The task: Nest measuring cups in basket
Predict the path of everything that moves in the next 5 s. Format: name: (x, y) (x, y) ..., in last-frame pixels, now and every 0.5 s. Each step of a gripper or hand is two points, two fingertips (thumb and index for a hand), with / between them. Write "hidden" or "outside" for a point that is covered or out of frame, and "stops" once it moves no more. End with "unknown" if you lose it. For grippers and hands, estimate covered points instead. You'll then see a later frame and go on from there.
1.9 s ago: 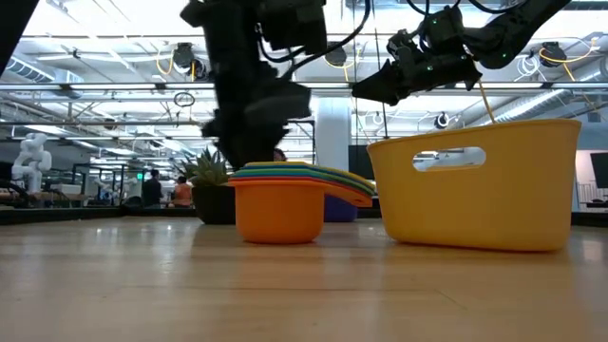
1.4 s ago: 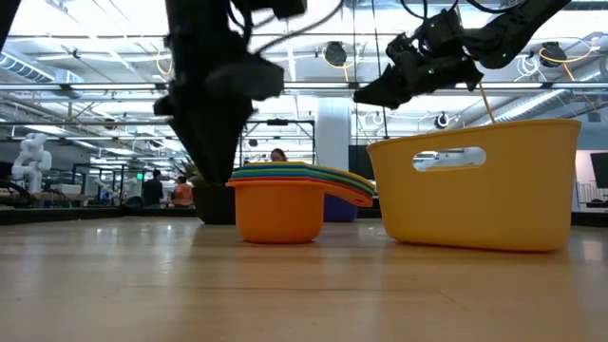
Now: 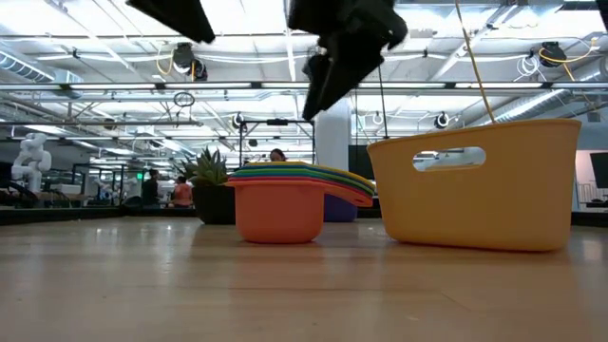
stack of colorful measuring cups with orange outer cup: (290, 201) (290, 201) (290, 201) (290, 201) (288, 201) (285, 201) (280, 201) (264, 201) (255, 201) (263, 201) (288, 182)
yellow plastic basket: (476, 186) (476, 186) (476, 186) (476, 186) (476, 186) (476, 186) (476, 186) (476, 186) (476, 186) (481, 186) (494, 187)
robot's left gripper: (204, 44)/(213, 45) (164, 54)/(173, 50) (158, 55)/(167, 46) (160, 53)/(169, 43) (166, 47)/(175, 34) (166, 47)/(175, 34) (163, 45)/(171, 31) (156, 33)/(163, 14) (145, 18)/outside (133, 14)/outside (133, 11)/outside
robot's right gripper: (320, 111)/(306, 120) (320, 142)/(301, 151) (311, 140)/(291, 149) (338, 143)/(303, 153) (334, 163)/(297, 168) (321, 200)/(288, 197) (294, 207)/(278, 204) (303, 262)/(285, 253) (287, 252)/(275, 239) (287, 245)/(280, 238) (296, 183)/(289, 177)

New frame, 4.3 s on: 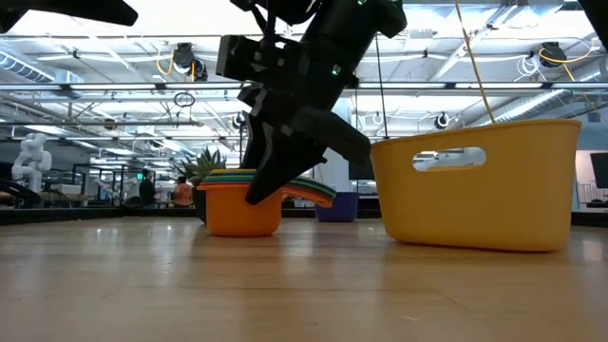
stack of colorful measuring cups with orange outer cup: (254, 201) (277, 201) (303, 154) (328, 154) (337, 159) (347, 183) (348, 193) stops
yellow plastic basket: (476, 186) (489, 186) (502, 188) stops
robot's left gripper: (138, 19)/outside (133, 12)/outside (133, 10)/outside (134, 8)/outside (134, 33)/(136, 7) (134, 37)/(135, 12) stops
robot's right gripper: (287, 247)/(277, 236) (284, 214)/(277, 207) (299, 155)/(294, 149) (323, 155)/(319, 150) (336, 159)/(331, 155) (349, 186)/(343, 182) (351, 192)/(338, 182) (348, 180)/(332, 166) (378, 184)/(362, 174) (365, 188)/(349, 177) (361, 208)/(344, 193)

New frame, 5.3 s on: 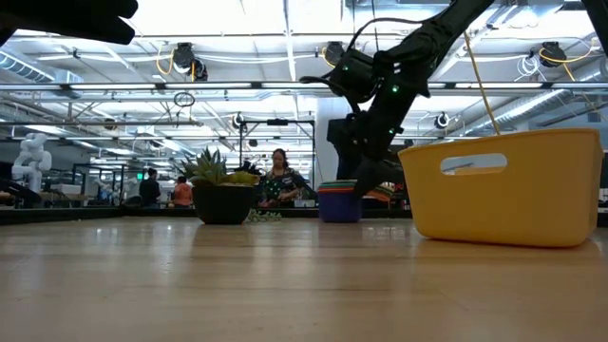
robot's left gripper: (134, 39)/(136, 14) (132, 37)/(133, 12) (131, 38)/(132, 13) (131, 38)/(131, 12) (172, 60)/(179, 44) (267, 19)/(276, 17) (261, 121)/(268, 119) (284, 170)/(291, 170) (296, 171)/(301, 167) (303, 173)/(304, 173) (296, 188)/(296, 188)
robot's right gripper: (349, 202)/(337, 188) (344, 196)/(340, 192) (340, 193)/(329, 178) (349, 193)/(339, 177) (359, 135)/(356, 125) (366, 123)/(367, 119) (361, 114)/(365, 119) (346, 142)/(352, 145) (344, 139)/(349, 144) (337, 133)/(342, 139) (337, 120)/(338, 122)

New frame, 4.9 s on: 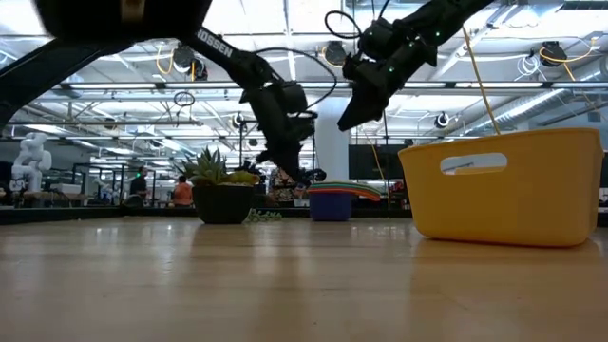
human hand: outside outside outside (90, 28)/(55, 193) (121, 45)/(96, 168) (171, 71)/(163, 127) (119, 192)/(154, 187) (163, 278)/(207, 221) (227, 293)/(254, 215) (258, 288)/(282, 208) (213, 289)/(276, 205)
robot's left gripper: (300, 179)/(300, 179) (308, 192)/(308, 192) (307, 198)/(307, 198) (318, 200)/(319, 200) (316, 195)/(316, 195) (321, 188)/(321, 188) (315, 198)/(315, 198) (322, 198)/(322, 198) (330, 196)/(330, 196) stops
robot's right gripper: (336, 125)/(338, 129) (340, 112)/(340, 112) (338, 110)/(338, 110) (339, 112)/(339, 112) (354, 135)/(354, 135) (359, 183)/(359, 183) (353, 197)/(353, 197) (353, 195)/(353, 195) (354, 213)/(354, 213) (346, 206)/(346, 206) (344, 206)/(344, 206)

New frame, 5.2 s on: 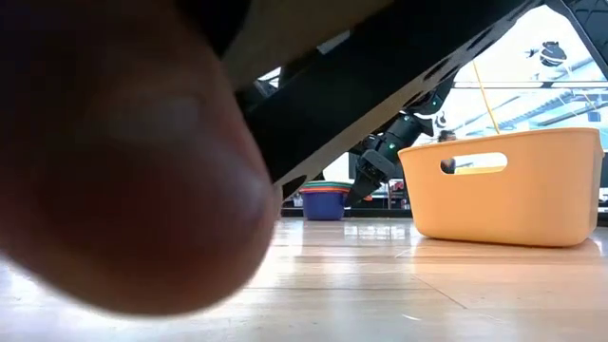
human hand: (195, 290)/(274, 204) (233, 285)/(316, 204) (266, 228)/(340, 195) (159, 226)/(271, 198) (52, 223)/(201, 201) (65, 227)/(235, 204) (78, 231)/(269, 207) (74, 221)/(296, 210) (36, 186)/(270, 201) (19, 80)/(108, 192) outside
robot's left gripper: (332, 196)/(332, 196) (334, 194)/(334, 194) (337, 191)/(337, 191) (325, 192)/(325, 192) (321, 195)/(321, 195) (328, 194)/(328, 194) (327, 194)/(327, 194) (331, 193)/(331, 193) (331, 193)/(331, 193) (316, 202)/(316, 202) (287, 211)/(287, 211)
robot's right gripper: (342, 206)/(342, 206) (336, 202)/(336, 202) (334, 199)/(334, 199) (344, 197)/(344, 197) (339, 187)/(339, 187) (335, 184)/(335, 184) (347, 186)/(347, 186) (349, 199)/(349, 199) (344, 192)/(344, 192) (352, 182)/(352, 182) (355, 134)/(355, 134)

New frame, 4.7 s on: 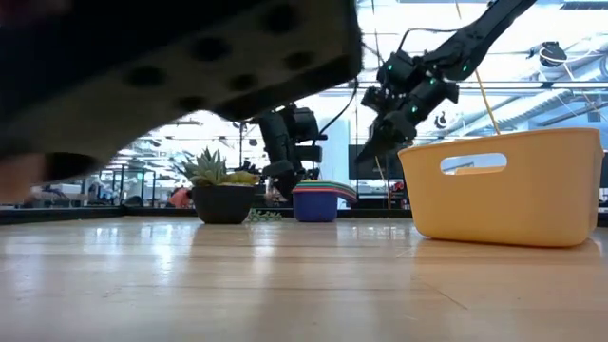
stack of colorful measuring cups with orange outer cup: (320, 198) (320, 198) (324, 198) (347, 198) (350, 198) (350, 198) (350, 198) (352, 198) (360, 198) (362, 198) (369, 198)
purple measuring cup: (319, 206) (319, 206) (323, 206) (347, 206) (350, 206) (350, 206) (350, 206) (351, 206) (360, 206) (362, 206) (369, 206)
human hand: (19, 19)/(14, 190) outside outside outside outside outside (266, 15)/(285, 3) outside outside outside outside
robot's left gripper: (300, 208)/(300, 208) (283, 211)/(283, 211) (297, 208)/(297, 208) (321, 194)/(321, 194) (315, 199)/(315, 199) (314, 173)/(314, 173) (331, 187)/(331, 187) (332, 186)/(332, 186) (339, 186)/(339, 186) (339, 186)/(339, 187) (345, 185)/(345, 185)
robot's right gripper: (353, 163)/(353, 163) (364, 128)/(364, 128) (371, 128)/(371, 128) (372, 129)/(372, 129) (372, 130)/(372, 130) (368, 127)/(368, 127) (366, 128)/(366, 128) (365, 107)/(365, 107) (367, 96)/(367, 96) stops

